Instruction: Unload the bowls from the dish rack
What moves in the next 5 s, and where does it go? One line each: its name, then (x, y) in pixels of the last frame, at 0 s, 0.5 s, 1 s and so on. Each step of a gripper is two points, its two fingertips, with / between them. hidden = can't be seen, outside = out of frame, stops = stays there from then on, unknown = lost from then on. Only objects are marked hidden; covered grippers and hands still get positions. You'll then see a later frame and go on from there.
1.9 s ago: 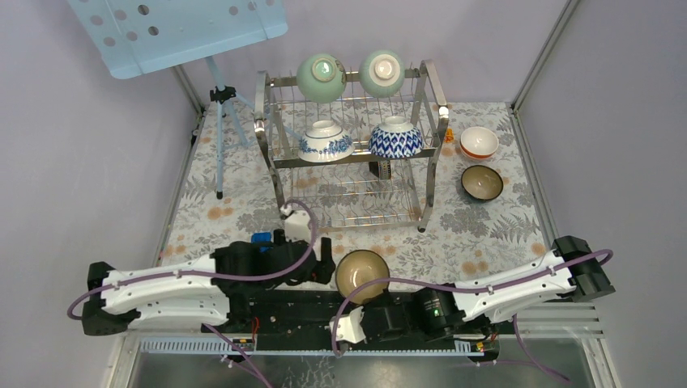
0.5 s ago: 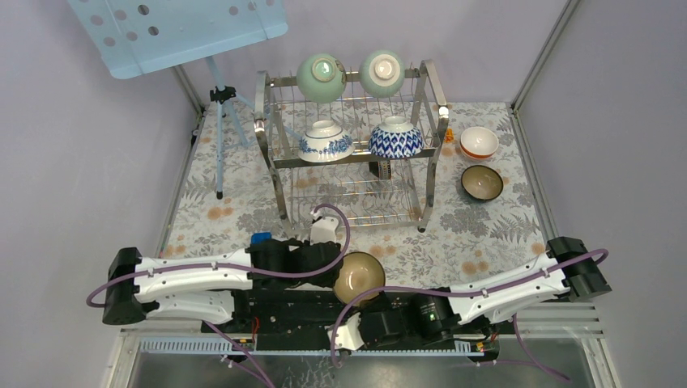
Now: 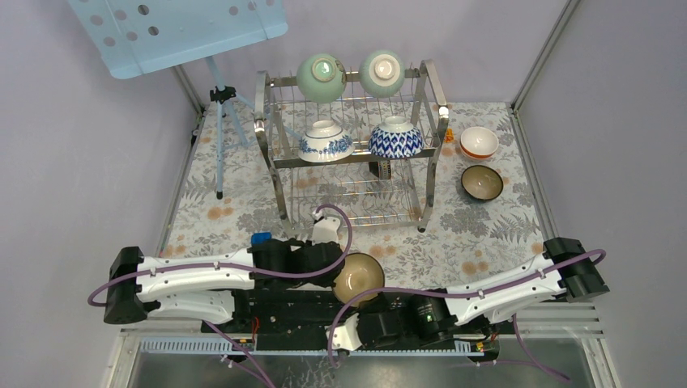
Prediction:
tan bowl: (359, 279) (350, 281) (334, 271) (315, 266) (293, 249) (285, 240) (272, 232) (260, 230) (245, 210) (248, 195) (250, 197)
robot's left gripper: (336, 272)/(336, 272) (328, 274)/(328, 274) (311, 269)/(311, 269) (292, 269)/(292, 269) (266, 250)/(266, 250) (260, 235)/(260, 235) (247, 230)/(247, 230) (234, 231)/(234, 231) (220, 216)/(220, 216) (233, 211)/(233, 211) (242, 217)/(242, 217)
robot's right gripper: (361, 305)/(361, 303) (357, 314)/(353, 297) (332, 321)/(341, 283) (338, 275)/(364, 257) (354, 273)/(379, 258) (356, 274)/(381, 260) (360, 272)/(385, 258) (369, 273)/(393, 258) (370, 274)/(393, 259) (364, 280)/(388, 263) (359, 280)/(384, 265)

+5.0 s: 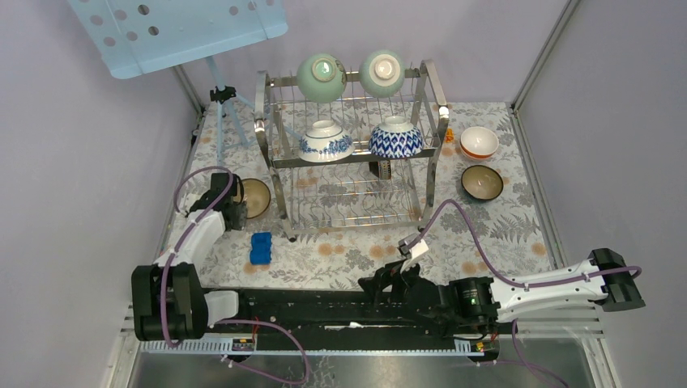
metal dish rack: (352, 148) (352, 148) (352, 148) (352, 148) (352, 148) (352, 148) (352, 148) (352, 148) (363, 145) (369, 139) (371, 135)
white bowl with blue flowers: (325, 143) (325, 143) (325, 143) (325, 143) (325, 143) (325, 143) (325, 143) (325, 143) (332, 134) (334, 123) (334, 115)
green bowl with flower motif: (321, 78) (321, 78) (321, 78) (321, 78) (321, 78) (321, 78) (321, 78) (321, 78) (342, 72) (355, 64) (362, 60)
pale green bowl: (382, 73) (382, 73) (382, 73) (382, 73) (382, 73) (382, 73) (382, 73) (382, 73) (402, 75) (414, 73) (419, 70)
dark patterned bowl: (380, 165) (380, 165) (380, 165) (380, 165) (380, 165) (380, 165) (380, 165) (380, 165) (392, 165) (399, 163) (402, 161)
robot's left gripper: (242, 217)/(242, 217) (243, 212)/(243, 211) (238, 216)/(244, 194) (223, 206)/(241, 181) (244, 216)/(267, 197) (252, 208)/(277, 195) (268, 207)/(291, 199) (277, 204)/(295, 196) (293, 190)/(304, 187) (297, 174)/(309, 172) (297, 163)/(309, 160)
robot's right gripper: (359, 280)/(384, 265) (360, 277)/(385, 265) (364, 276)/(391, 264) (387, 252)/(419, 244) (418, 220)/(452, 218) (426, 193)/(460, 199) (426, 177)/(453, 183) (424, 178)/(435, 180) (430, 186)/(440, 188) (431, 189)/(440, 190) (424, 191)/(434, 193)

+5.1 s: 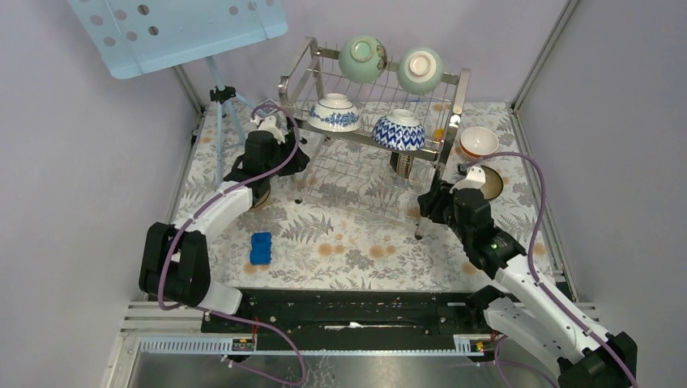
blue zigzag bowl with red interior: (398, 131) (398, 128) (398, 128) (390, 128) (378, 129) (378, 129) (378, 129) (378, 129) (377, 130) (375, 138) (373, 149)
white bowl with blue flowers: (334, 114) (335, 109) (334, 109) (328, 107) (319, 104) (319, 104) (319, 104) (319, 104) (319, 104) (319, 108) (322, 112)
green bowl with flower motif: (363, 59) (366, 56) (366, 56) (364, 55) (361, 55) (361, 55) (361, 55) (361, 55) (361, 55) (368, 60) (382, 68)
pale green bowl: (420, 70) (423, 69) (423, 69) (419, 70) (414, 72) (414, 72) (414, 72) (414, 72) (415, 73) (421, 81) (432, 95)
dark patterned bowl: (403, 161) (404, 159) (404, 159) (401, 159) (397, 160) (397, 160) (397, 160) (397, 160) (397, 161) (399, 169) (405, 181)
robot's left gripper: (297, 160)/(309, 158) (296, 156)/(310, 151) (280, 176)/(300, 165) (279, 218)/(298, 205) (279, 223)/(298, 211) (279, 225)/(298, 213) (281, 226)/(299, 214) (280, 227)/(299, 216) (278, 226)/(297, 215) (278, 226)/(297, 215) (279, 220)/(297, 209)
robot's right gripper: (419, 197)/(432, 200) (410, 203)/(430, 205) (415, 201)/(434, 203) (416, 203)/(425, 204) (405, 211)/(428, 212) (447, 163)/(473, 171) (433, 132)/(457, 137) (429, 121)/(450, 124) (438, 121)/(447, 122) (443, 132)/(451, 133) (452, 150)/(461, 152)

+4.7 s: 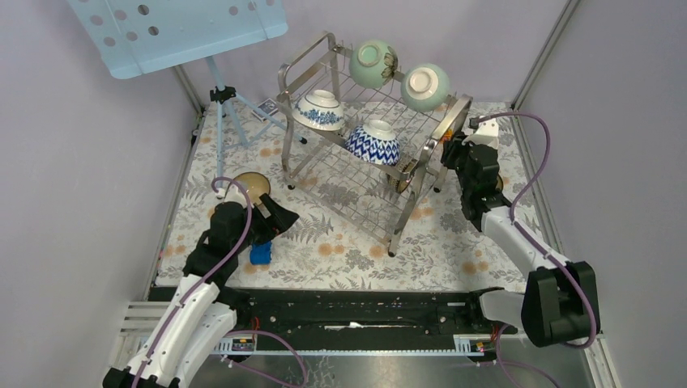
metal dish rack: (368, 138) (379, 144) (384, 148) (386, 148) (389, 143) (393, 139) (392, 138) (385, 136) (373, 133) stops
blue zigzag bowl with red interior: (374, 144) (373, 153) (368, 160) (362, 157) (359, 147) (359, 138) (357, 136) (344, 131) (328, 124) stops
white bowl with blue flowers: (319, 110) (325, 113) (327, 114) (328, 110) (333, 99) (338, 89) (337, 87) (330, 83) (321, 76) stops
green bowl with flower motif: (374, 63) (390, 72) (400, 78) (406, 79) (415, 77) (422, 73) (422, 73) (416, 71) (409, 68) stops
pale green bowl: (425, 87) (437, 102) (443, 113) (444, 117) (447, 117) (449, 115) (447, 114) (438, 113) (423, 111) stops
dark patterned bowl: (401, 175) (408, 187) (412, 195) (412, 198) (412, 197) (411, 193) (410, 193) (401, 191) (390, 190) stops
robot's left gripper: (278, 226)/(297, 214) (282, 214)/(300, 202) (290, 172)/(304, 163) (302, 154)/(309, 151) (313, 141)/(319, 138) (320, 131)/(327, 128) (306, 144)/(322, 137) (296, 165)/(313, 156) (277, 182)/(295, 168) (270, 178)/(290, 162) (280, 148)/(295, 134)
robot's right gripper: (447, 141)/(456, 142) (456, 160)/(464, 162) (457, 175)/(466, 178) (453, 182)/(462, 186) (451, 185)/(461, 189) (449, 185)/(458, 189) (446, 186)/(458, 191) (435, 192)/(448, 197) (412, 192)/(425, 195) (422, 214)/(437, 217) (421, 224)/(436, 226)

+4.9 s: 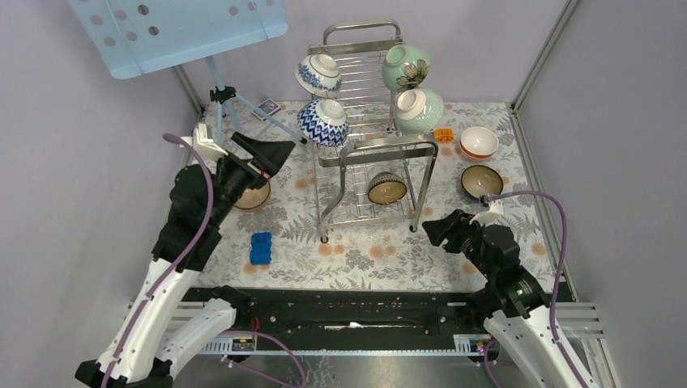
blue zigzag bowl with red interior: (323, 122) (323, 122) (323, 122) (323, 122) (323, 122) (324, 122) (324, 121) (324, 119) (326, 116) (331, 111) (335, 127)
robot's left gripper: (278, 156)/(293, 142) (288, 139)/(289, 125) (294, 131)/(288, 119) (302, 129)/(295, 118) (307, 124)/(300, 115) (309, 121)/(302, 114) (314, 120)/(310, 116) (314, 117)/(312, 116) (320, 111)/(319, 111) (325, 103)/(324, 102) (322, 92)/(321, 92)

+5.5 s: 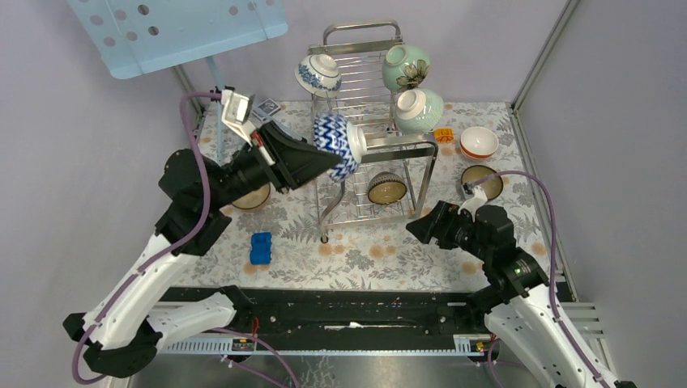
blue zigzag bowl with red interior: (338, 147) (348, 193) (339, 226) (343, 260) (348, 278) (353, 285) (359, 289) (362, 292) (362, 294) (369, 290) (383, 279)
robot's left gripper: (341, 153)/(341, 154) (355, 215)/(356, 216) (355, 258)/(355, 260) (342, 289)/(342, 290) (341, 297)/(340, 298) (342, 299)/(341, 300) (345, 302)/(344, 303) (347, 305)/(346, 305) (346, 306)/(346, 307) (358, 276)/(348, 309) (344, 266)/(359, 301)
robot's right gripper: (407, 226)/(426, 228) (410, 236)/(429, 239) (410, 242)/(429, 247) (415, 243)/(433, 247) (408, 256)/(426, 255) (386, 270)/(404, 265) (375, 274)/(390, 269) (374, 277)/(383, 273) (379, 282)/(379, 282) (387, 280)/(387, 280) (403, 272)/(403, 272)

